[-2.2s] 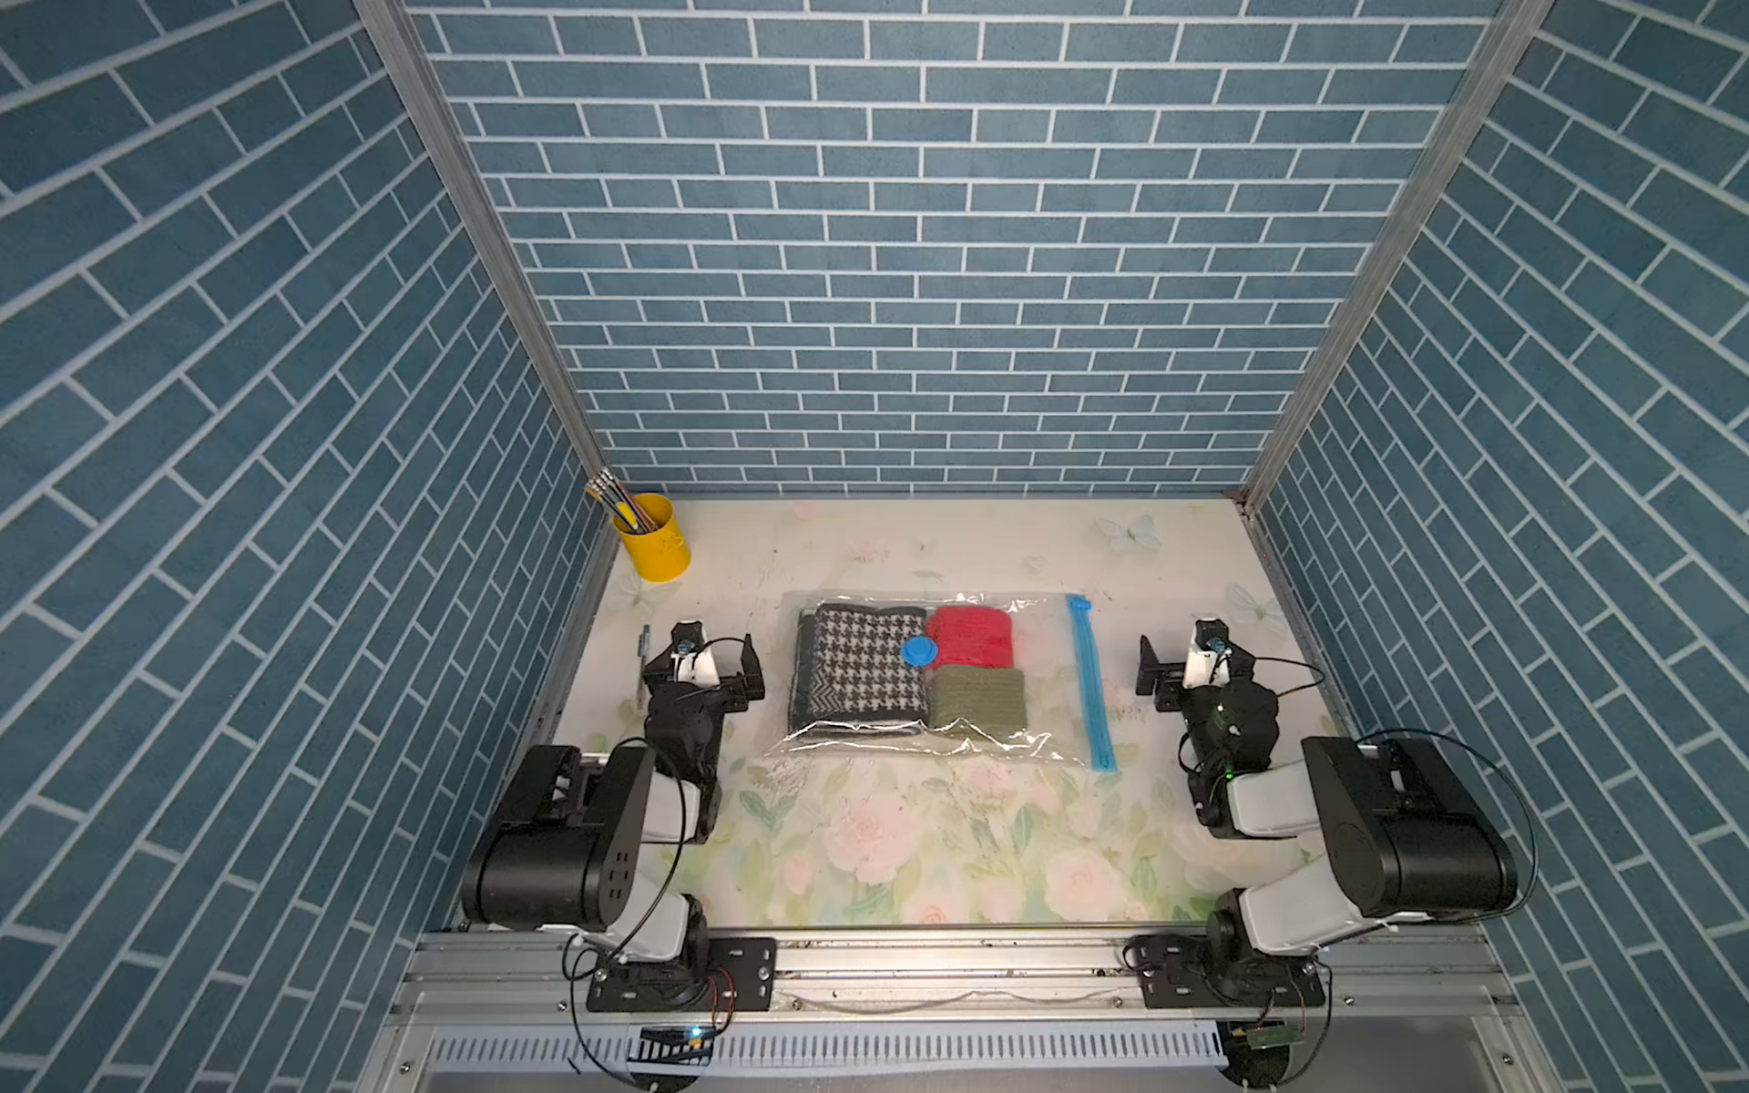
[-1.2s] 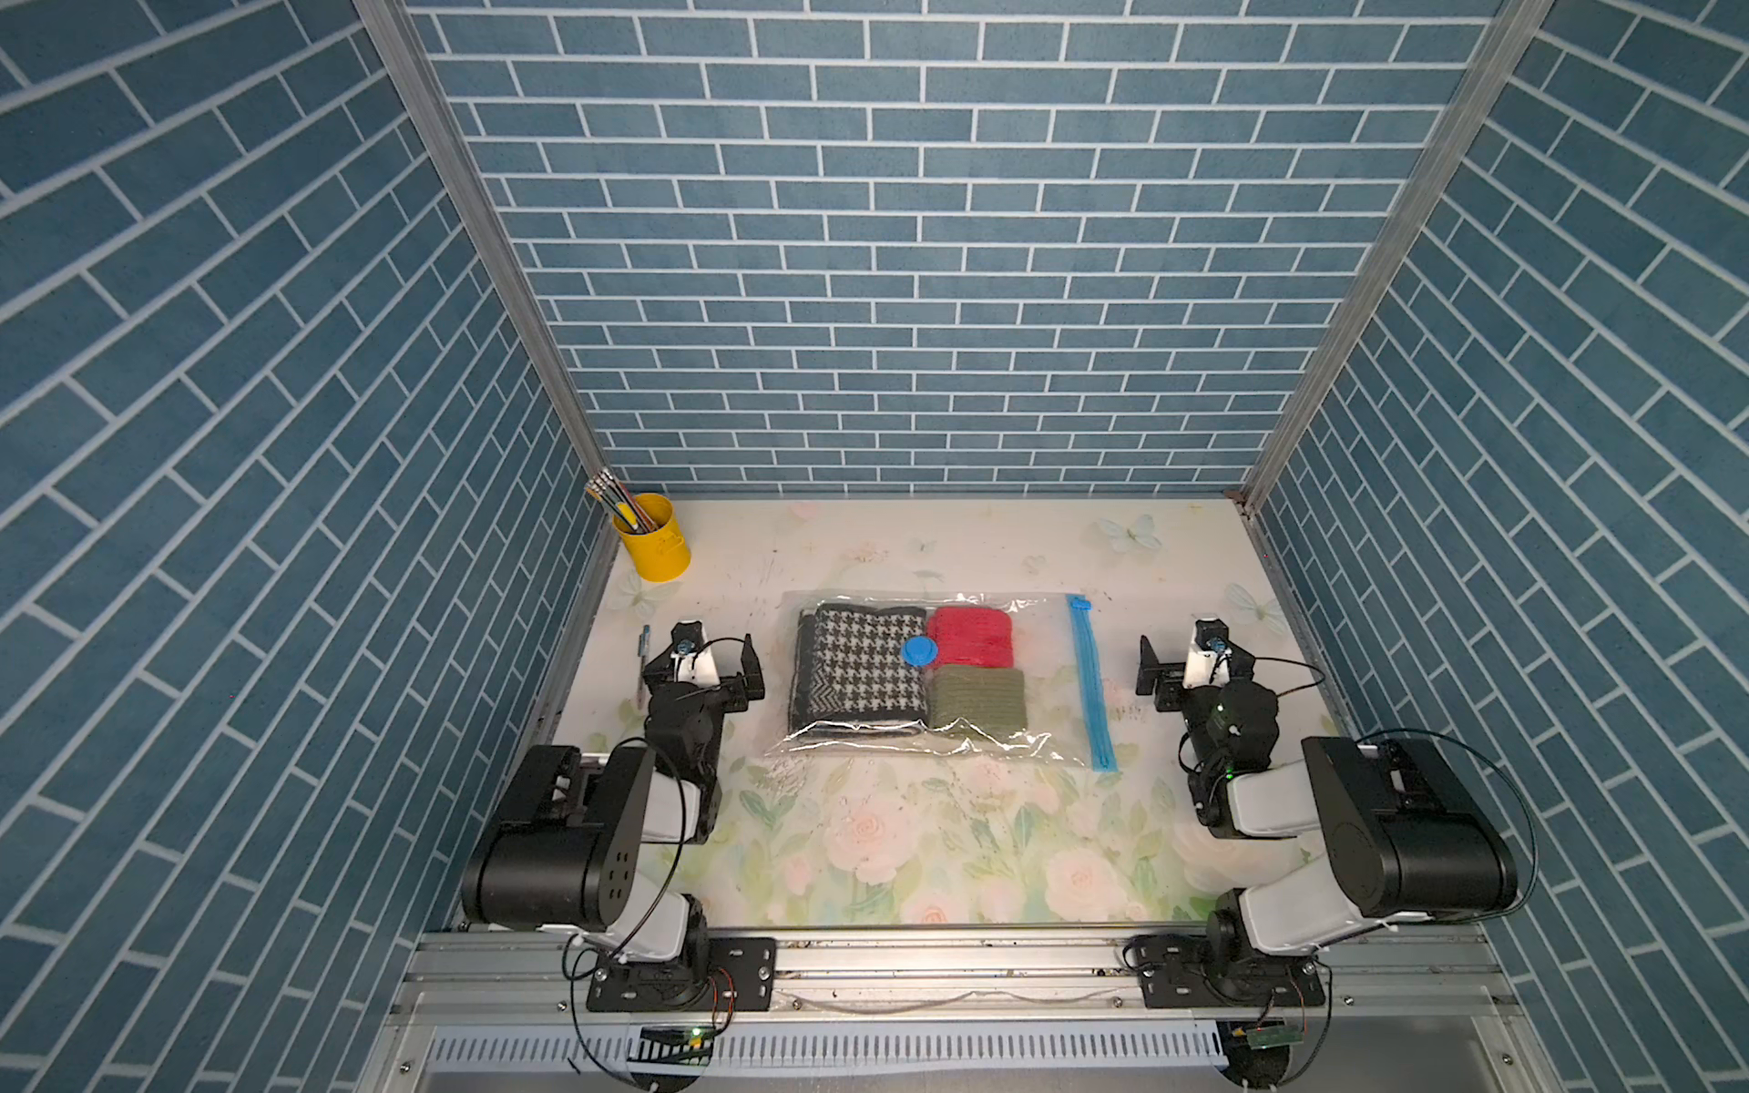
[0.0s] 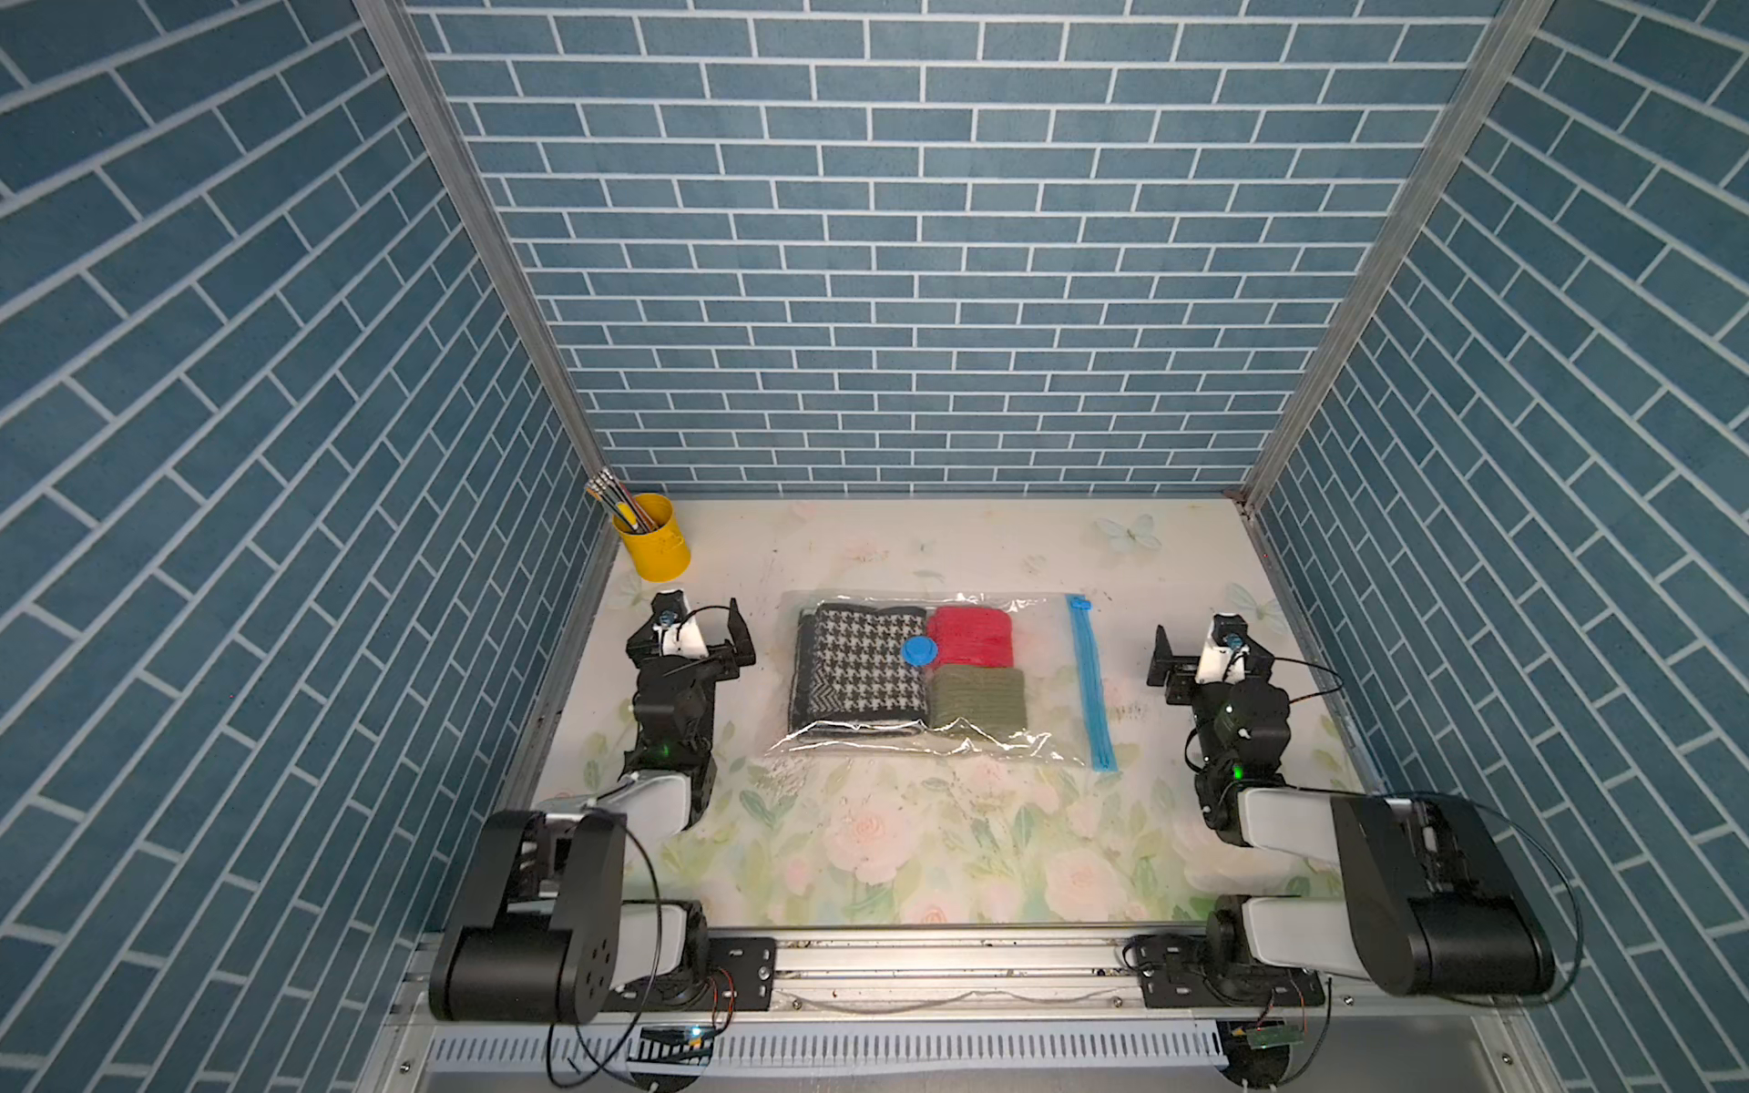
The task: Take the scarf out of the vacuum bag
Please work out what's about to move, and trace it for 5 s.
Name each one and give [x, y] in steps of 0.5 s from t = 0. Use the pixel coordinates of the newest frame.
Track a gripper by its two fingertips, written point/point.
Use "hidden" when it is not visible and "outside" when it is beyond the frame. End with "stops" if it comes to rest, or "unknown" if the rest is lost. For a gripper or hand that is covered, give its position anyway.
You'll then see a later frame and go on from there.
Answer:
robot's left gripper: [663, 614]/[734, 604] [626, 558]/[691, 510] [792, 546]/[866, 525] [852, 548]/[922, 536] [914, 608]/[953, 600] [892, 629]/[933, 617] [774, 631]/[812, 608] [765, 670]/[799, 644] [743, 677]/[780, 650] [759, 678]/[787, 655] [783, 670]/[784, 670]
robot's right gripper: [1161, 629]/[1233, 631] [1167, 555]/[1234, 578] [1078, 534]/[1151, 543] [1088, 574]/[1156, 581] [1084, 641]/[1131, 649] [1078, 655]/[1121, 666] [1072, 693]/[1107, 709] [1085, 689]/[1096, 700] [1083, 687]/[1089, 694] [1092, 681]/[1099, 690] [1098, 684]/[1105, 694]

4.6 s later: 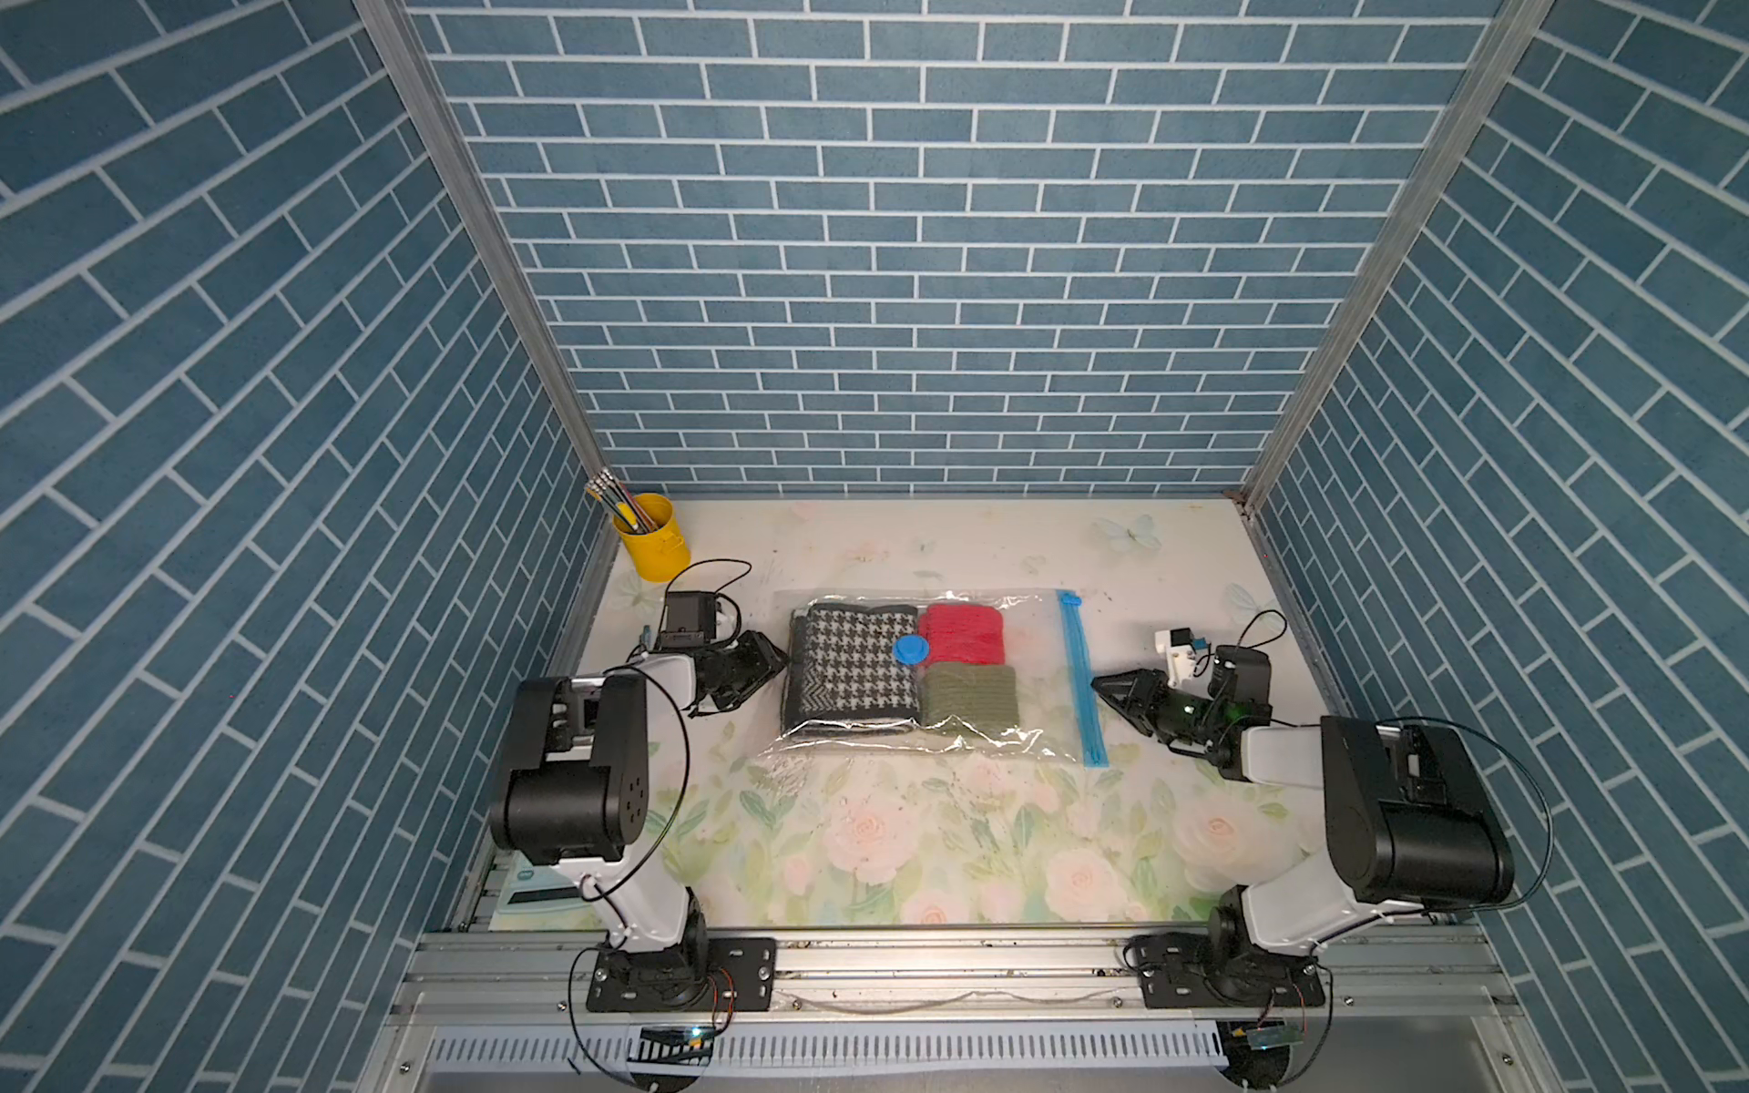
clear vacuum bag with blue zipper: [929, 675] [926, 675] [924, 675] [924, 675] [922, 675] [921, 675] [917, 677] [939, 645] [978, 607] stops
black and white houndstooth scarf: [853, 669] [851, 669] [850, 669] [850, 669] [850, 669] [850, 669] [850, 672] [878, 624] [940, 587] [953, 584] [959, 579]
red folded cloth: [962, 634] [960, 634] [959, 634] [959, 634] [957, 634] [957, 634] [957, 634] [974, 619] [1000, 598] [1010, 587] [1011, 582]
olive green folded cloth: [967, 697] [967, 697] [967, 697] [967, 697] [965, 697] [965, 697] [965, 699] [973, 682] [992, 664] [1005, 657] [1014, 650]
robot's left gripper: [766, 677]/[788, 659] [782, 670]/[783, 669] [780, 665]/[781, 664] [781, 667]/[782, 667] [784, 667]/[785, 666] [784, 668]/[785, 667] [784, 669]/[785, 668] [822, 583]/[824, 582] [940, 532]/[942, 532] [941, 488]/[942, 488] [905, 484]/[906, 484]
robot's right gripper: [1094, 681]/[1101, 690] [1097, 684]/[1105, 694] [1087, 693]/[1098, 709] [1076, 689]/[1088, 701] [1076, 701]/[1077, 701] [1068, 689]/[1081, 702] [1065, 704]/[1065, 704] [1072, 694]/[1073, 695] [1073, 680]/[1074, 681] stops

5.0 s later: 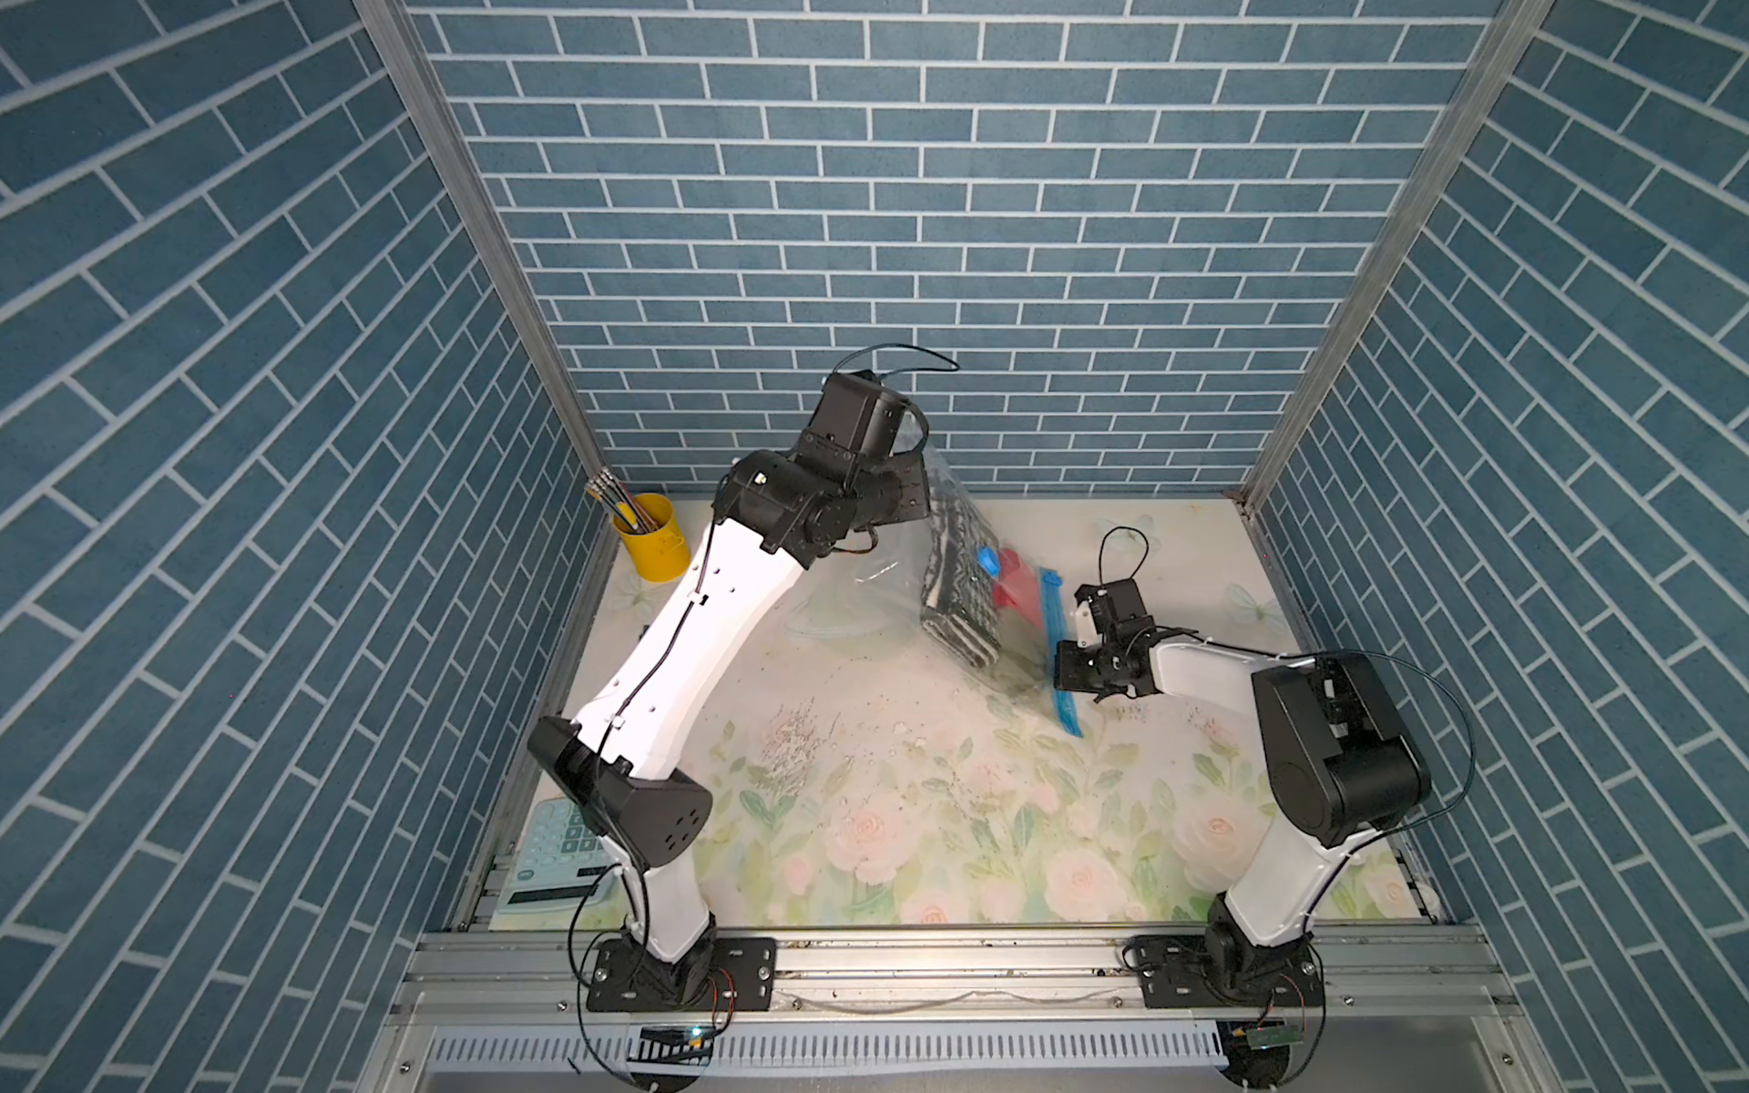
clear vacuum bag with blue zipper: [973, 596] [944, 617] [924, 642] [911, 664] stops
black and white houndstooth scarf: [959, 579] [928, 607] [904, 630] [884, 650] stops
red folded cloth: [1011, 582] [999, 600] [996, 616] [995, 631] stops
olive green folded cloth: [1014, 650] [1006, 666] [1001, 680] [993, 691] stops
robot's left gripper: [905, 484]/[906, 484] [871, 513]/[872, 513] [772, 605]/[774, 605] [735, 626]/[769, 616] [779, 594]/[782, 593] [861, 617]/[874, 613] [888, 603]/[914, 600] [878, 622]/[905, 620] stops

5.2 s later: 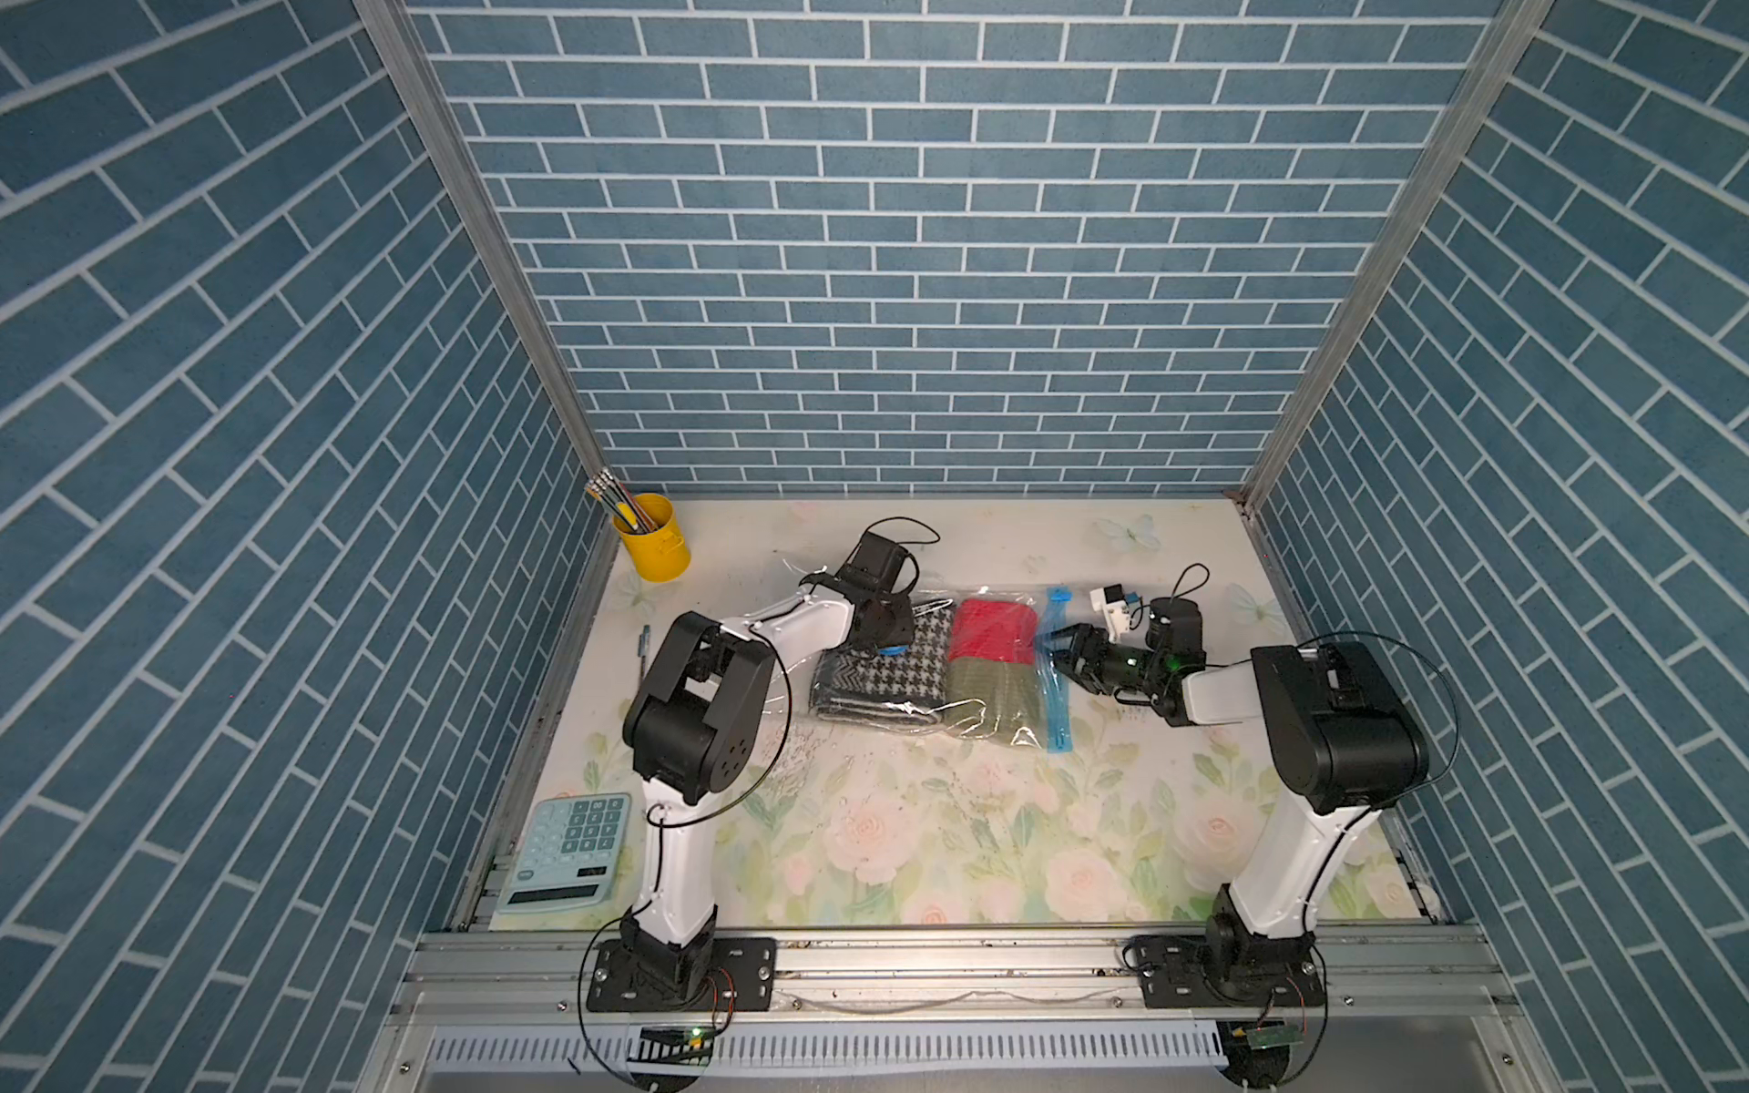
red folded cloth: [995, 631] [995, 628] [995, 628] [999, 632] [1003, 635] [1019, 641] [1058, 651] [1113, 646] [1110, 579] [1071, 558] [1072, 571]
robot's right gripper: [1033, 641]/[1045, 656] [1020, 618]/[1034, 637] [1006, 622]/[1026, 640] [999, 621]/[1016, 637] [1000, 635]/[1001, 636] [1037, 639]/[1038, 640] [1078, 657]/[1081, 658] [1143, 658]/[1146, 659] [1125, 575]/[1126, 576] [1072, 545]/[1078, 550] [1091, 581]/[1111, 595]

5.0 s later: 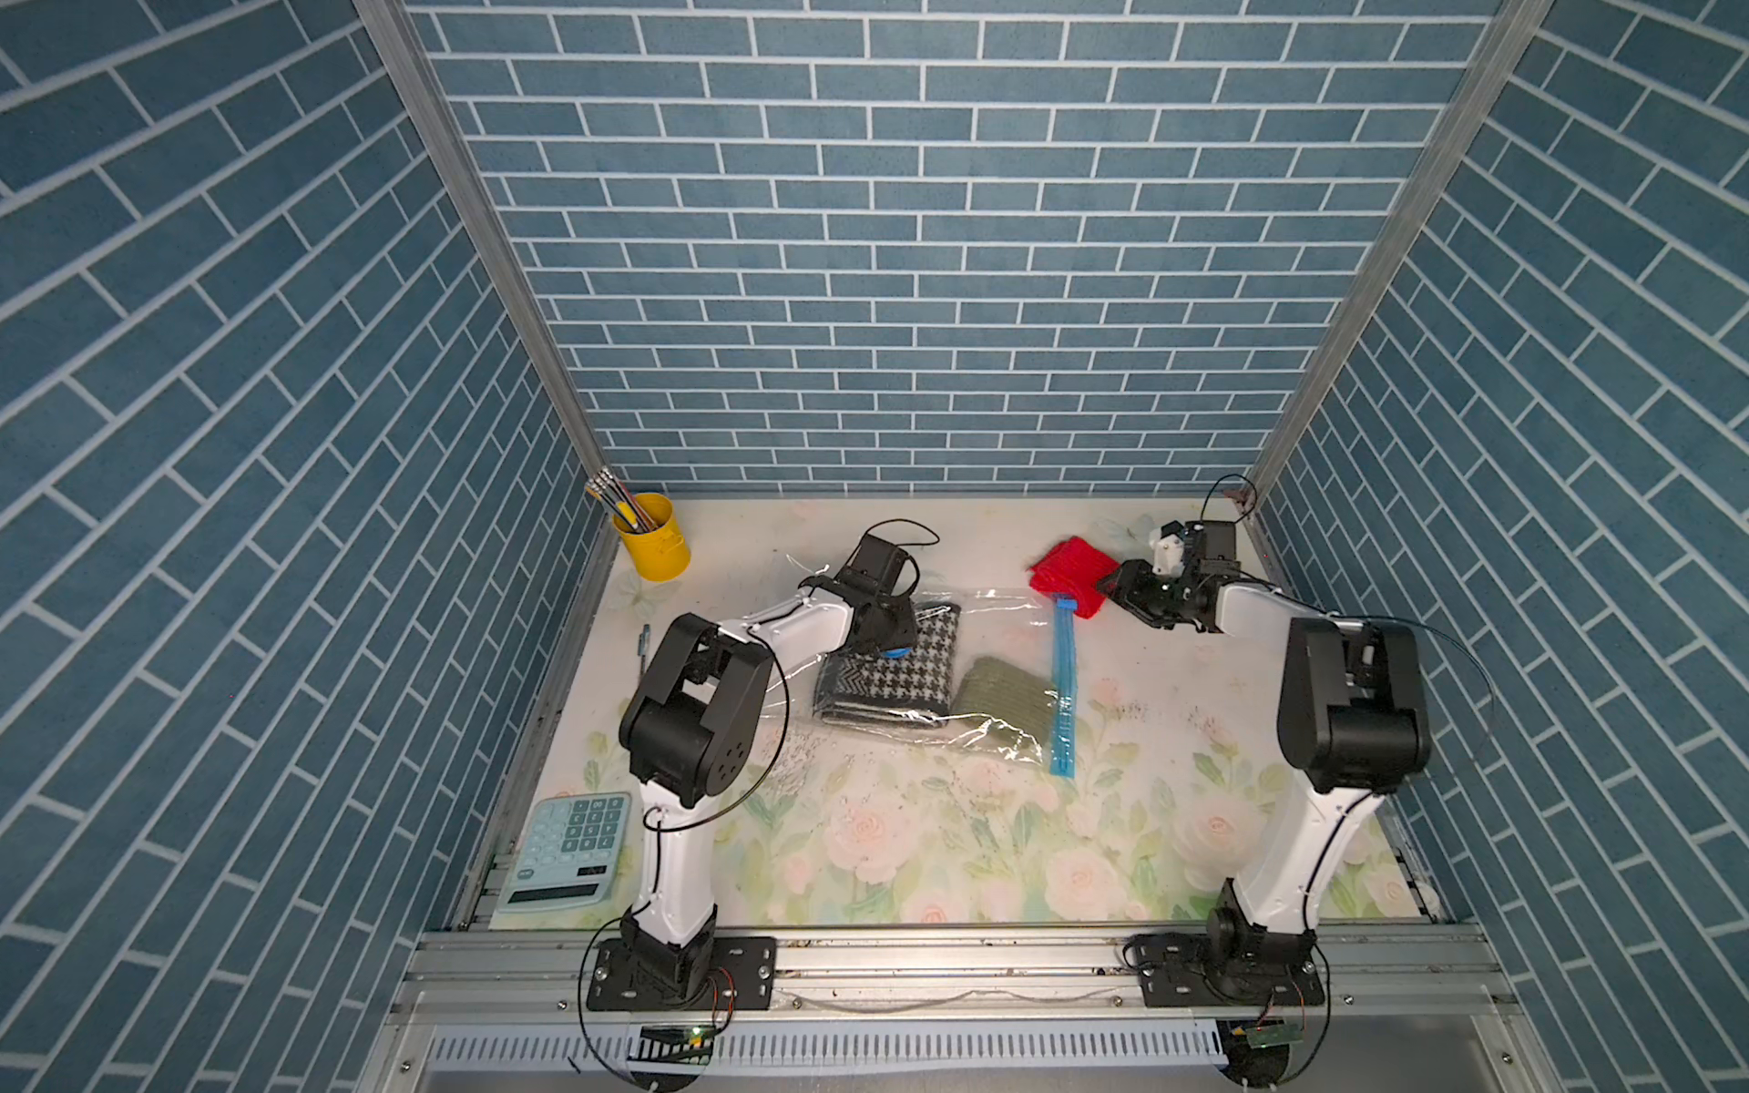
robot's right gripper: [1095, 584]/[1116, 598] [1097, 606]/[1119, 618] [1083, 597]/[1105, 610] [1100, 584]/[1106, 588] [1124, 639]/[1134, 643] [1092, 694]/[1093, 694] [1065, 698]/[1072, 703] [1054, 697]/[1069, 709] [1040, 696]/[1063, 714] [1028, 697]/[1049, 713] [1028, 703]/[1046, 717]

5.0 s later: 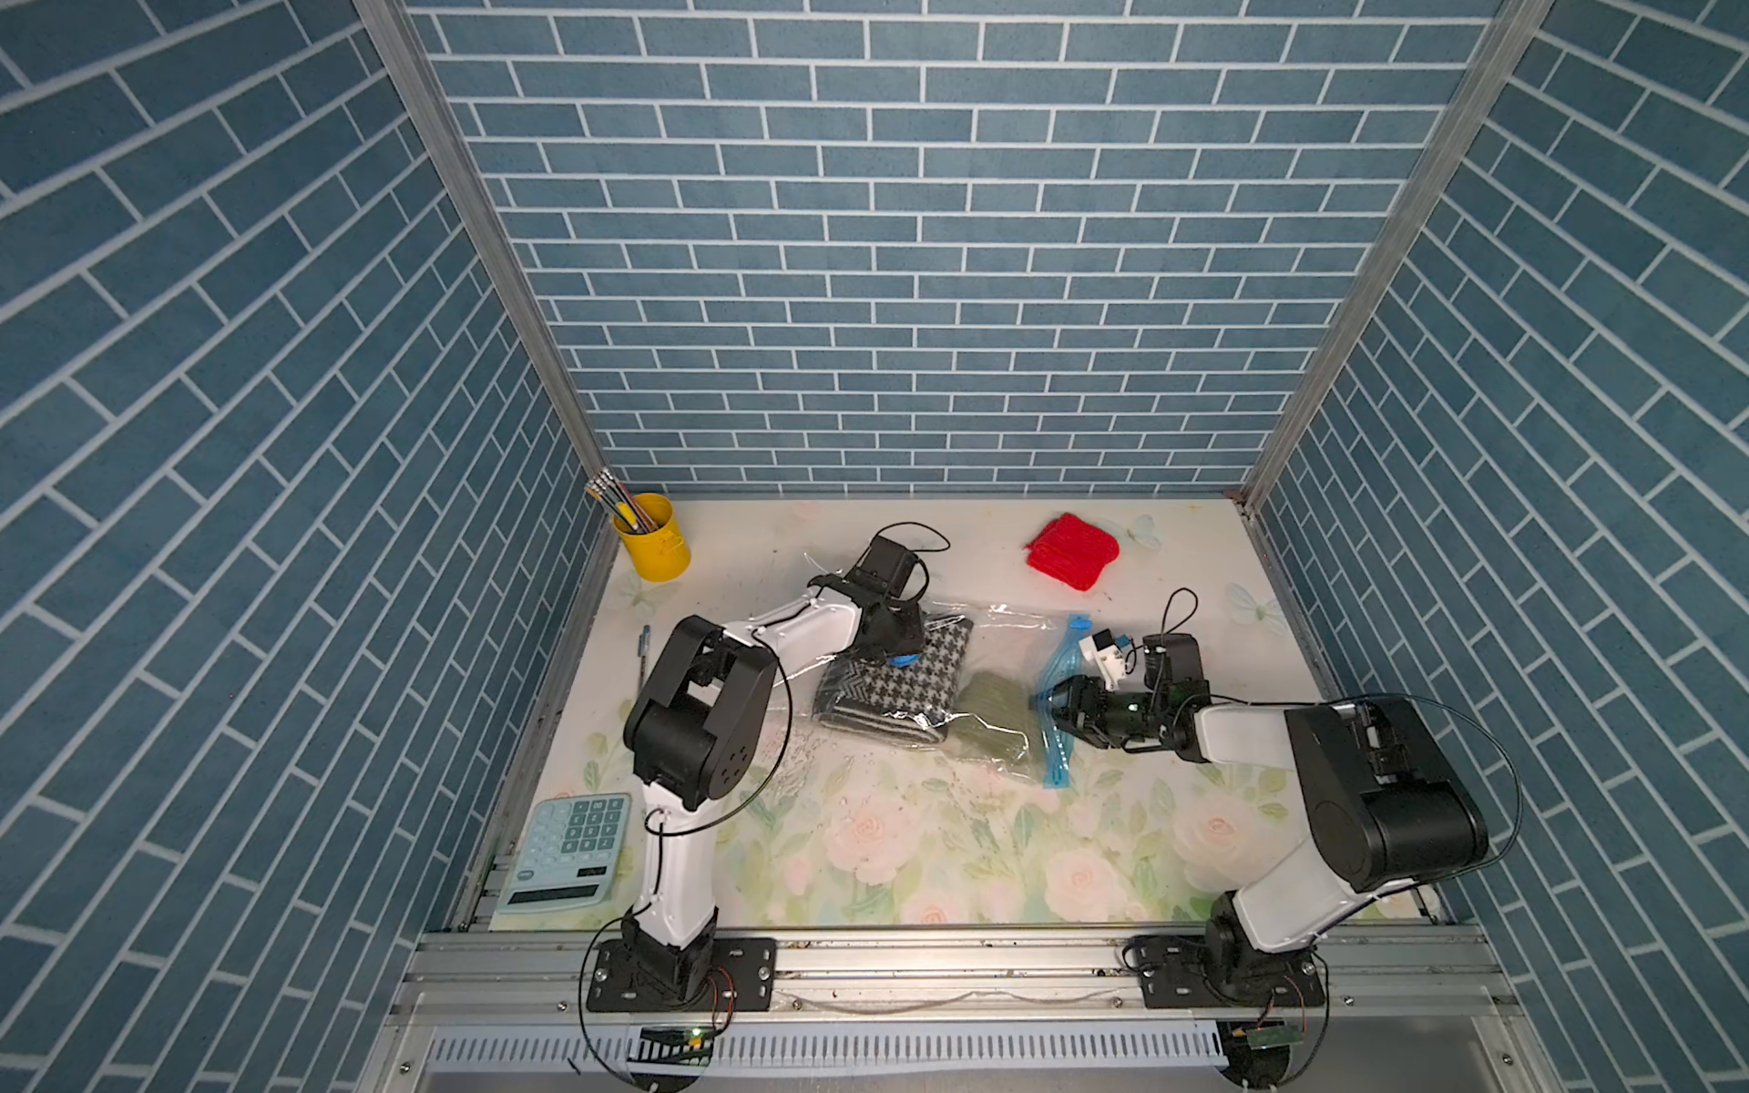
olive green folded cloth: [995, 716] [992, 716] [989, 716] [1000, 713] [1044, 689] [1114, 689] [1159, 654] [1166, 592] [1156, 549] stops
robot's right gripper: [1029, 703]/[1046, 717] [1007, 705]/[1024, 720] [1003, 708]/[1009, 717] [1014, 707]/[1014, 708] [1067, 694]/[1069, 696] [1130, 697]/[1133, 699] [1186, 669]/[1189, 672] [1191, 589]/[1194, 591] [1169, 545]/[1178, 559] [1180, 558]/[1217, 597] [1151, 667]/[1151, 668]

